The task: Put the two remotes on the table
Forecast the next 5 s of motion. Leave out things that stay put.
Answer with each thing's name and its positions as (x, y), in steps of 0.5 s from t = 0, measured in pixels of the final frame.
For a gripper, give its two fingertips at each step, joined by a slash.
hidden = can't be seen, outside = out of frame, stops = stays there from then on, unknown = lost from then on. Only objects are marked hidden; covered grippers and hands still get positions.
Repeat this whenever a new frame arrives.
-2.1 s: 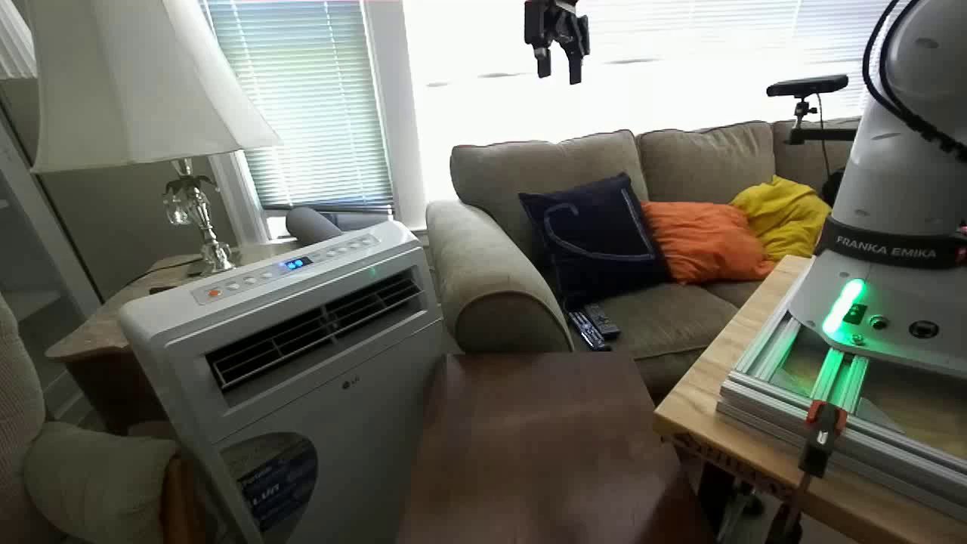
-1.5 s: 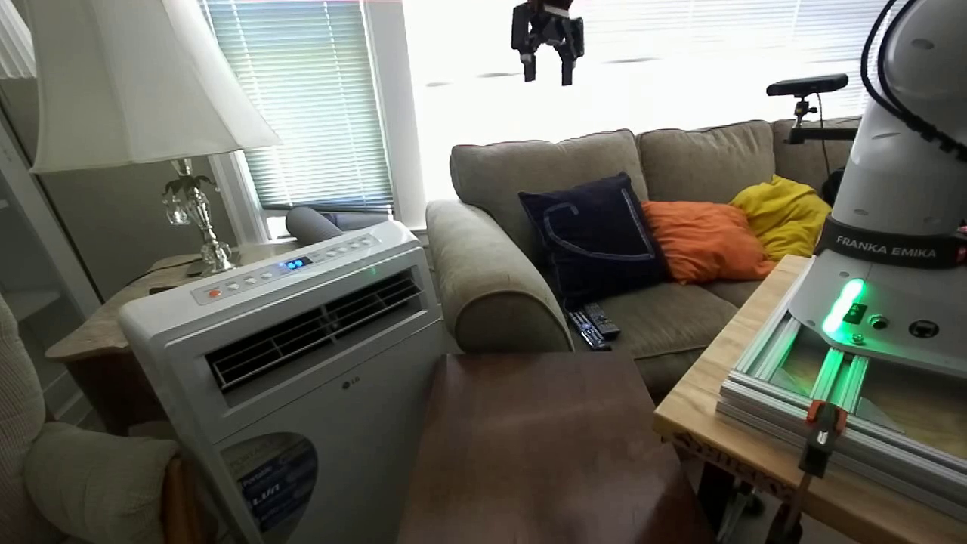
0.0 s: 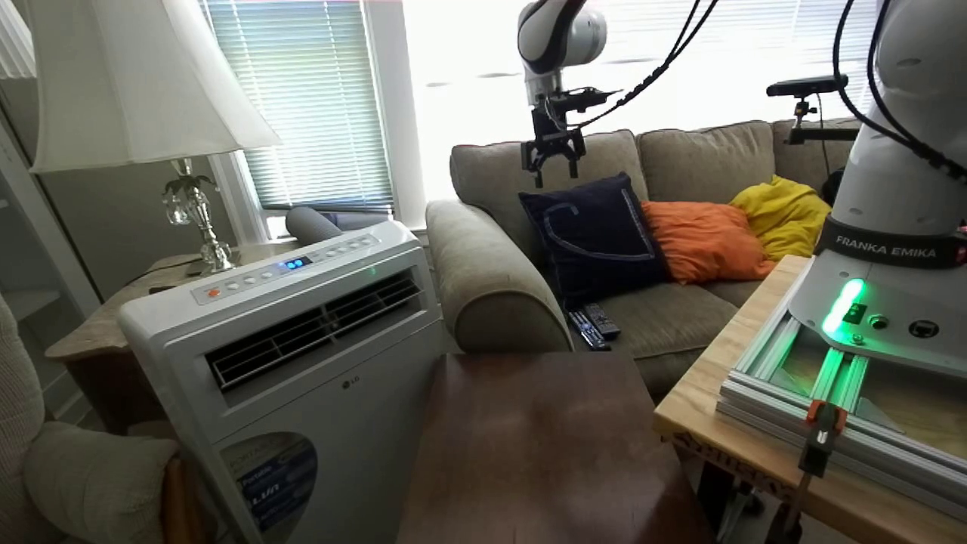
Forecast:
gripper: (574, 177)/(542, 187) (575, 205)/(545, 211) (582, 220)/(552, 226) (582, 220)/(552, 227) (600, 251)/(570, 263) (606, 274)/(579, 286) (603, 289)/(576, 299) (596, 298)/(570, 308) (599, 301)/(572, 311) (598, 305)/(572, 316) (598, 314)/(571, 324)

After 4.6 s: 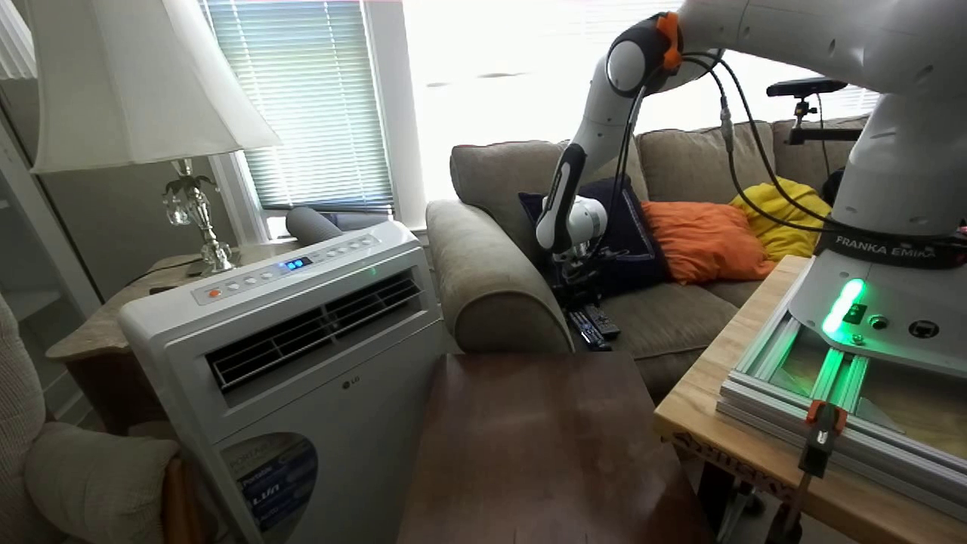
black remote: (589, 331) (589, 331) (589, 331) (588, 332) (586, 332) (588, 329) (594, 309) (605, 293) (609, 297) (613, 302) (611, 309)
gripper: (597, 306)/(571, 317) (598, 315)/(571, 326) (594, 318)/(568, 327) (593, 321)/(567, 329) (587, 326)/(572, 331) (589, 323)/(574, 328) (594, 301)/(579, 307) (601, 283)/(587, 290) (602, 286)/(588, 293) (606, 295)/(594, 303) (605, 291)/(596, 300)

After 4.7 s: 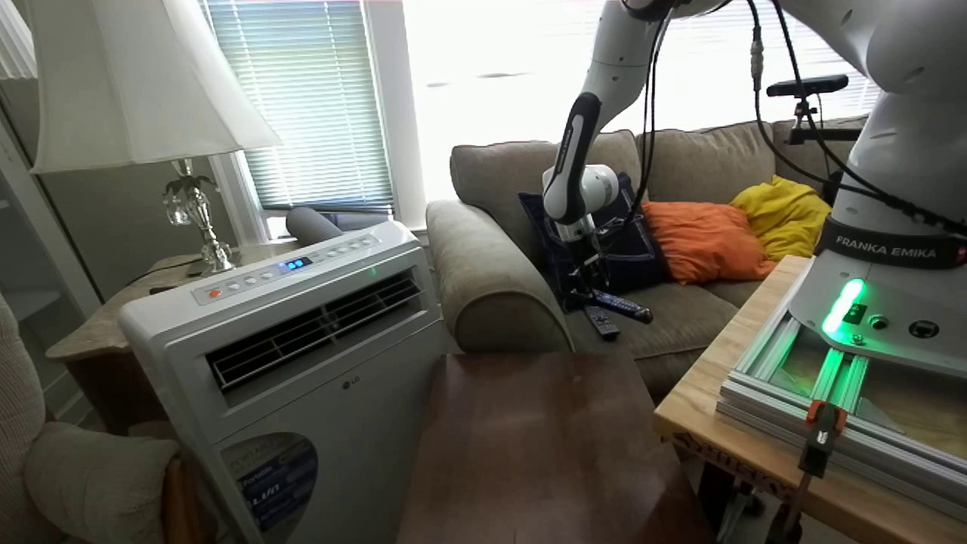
black remote: (615, 304) (607, 314) (599, 324) (594, 331) (594, 331) (594, 331) (594, 331) (596, 324) (598, 314) (608, 304) (623, 294)
gripper: (607, 296)/(596, 304) (602, 288)/(595, 298) (593, 286)/(588, 297) (584, 277)/(573, 293) (580, 290)/(563, 307) (588, 299)/(570, 317) (594, 313)/(576, 330) (588, 323)/(580, 331) (586, 312)/(579, 318) (596, 295)/(591, 301) (607, 292)/(605, 299)

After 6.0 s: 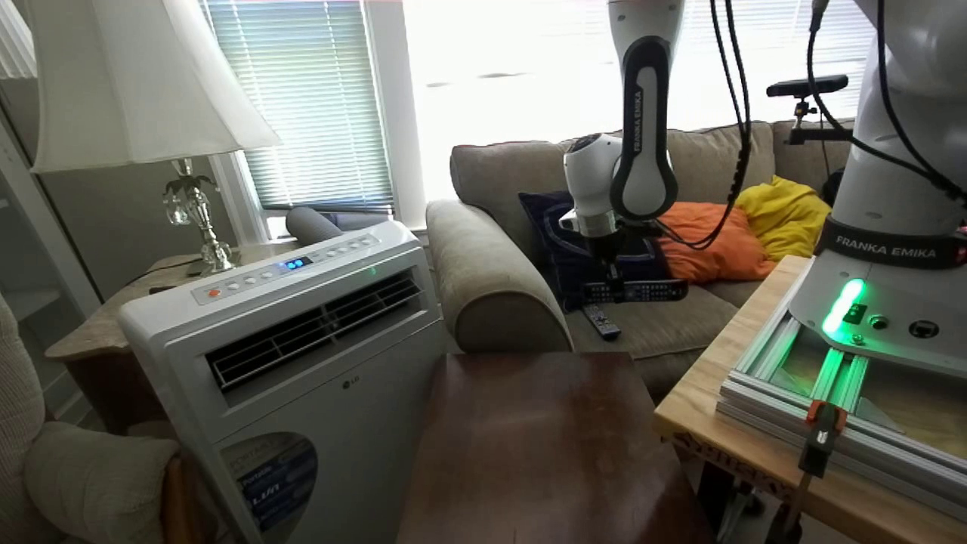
black remote: (635, 292) (625, 305) (616, 325) (609, 345) (597, 359) (583, 370) (570, 382) stops
gripper: (615, 293)/(618, 301) (604, 307)/(610, 316) (597, 328)/(604, 337) (591, 347)/(599, 357) (570, 365)/(578, 375) (553, 367)/(558, 378) (546, 368)/(550, 383) (545, 363)/(549, 386) (545, 352)/(549, 383) (558, 337)/(558, 365) (574, 291)/(559, 308)

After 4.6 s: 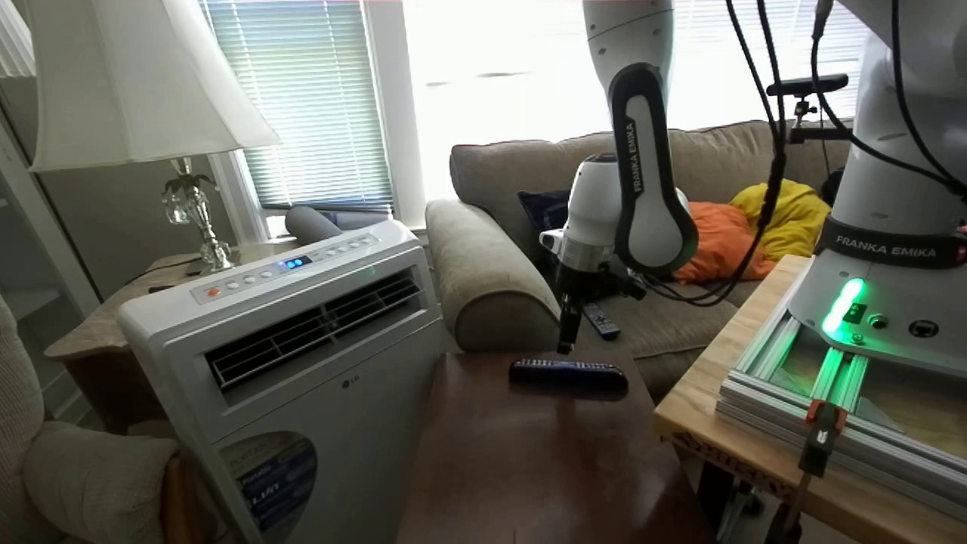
silver remote: (600, 320) (600, 320) (600, 320) (600, 320) (600, 320) (600, 320) (597, 320) (598, 308) (599, 290) (608, 285) (623, 285)
gripper: (563, 328)/(561, 354) (575, 285)/(558, 300) (586, 274)/(561, 284) (597, 291)/(569, 301) (613, 304)/(585, 315) (613, 307)/(586, 318) (605, 318)/(589, 324) (606, 308)/(591, 315) (605, 286)/(594, 296) (601, 282)/(594, 294) (619, 284)/(617, 296)

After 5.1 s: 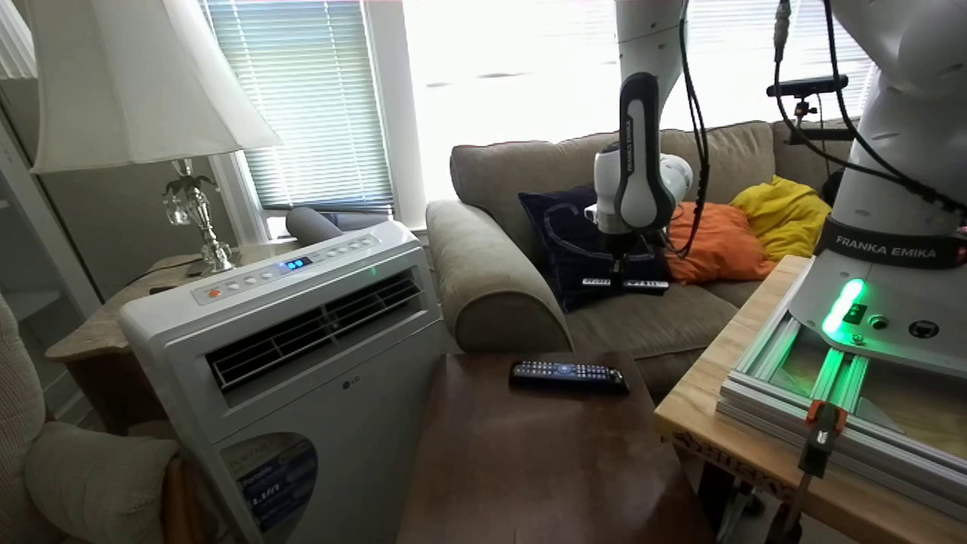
silver remote: (626, 286) (624, 281) (607, 304) (605, 325) (602, 346) (598, 367) (589, 378) (577, 378) (573, 388) (568, 398) (565, 403)
gripper: (622, 284)/(619, 296) (618, 279)/(618, 291) (598, 302)/(603, 316) (584, 326)/(592, 340) (584, 345)/(593, 359) (589, 367)/(594, 383) (577, 377)/(577, 392) (569, 367)/(566, 388) (571, 354)/(564, 382) (576, 342)/(569, 364) (578, 299)/(567, 316)

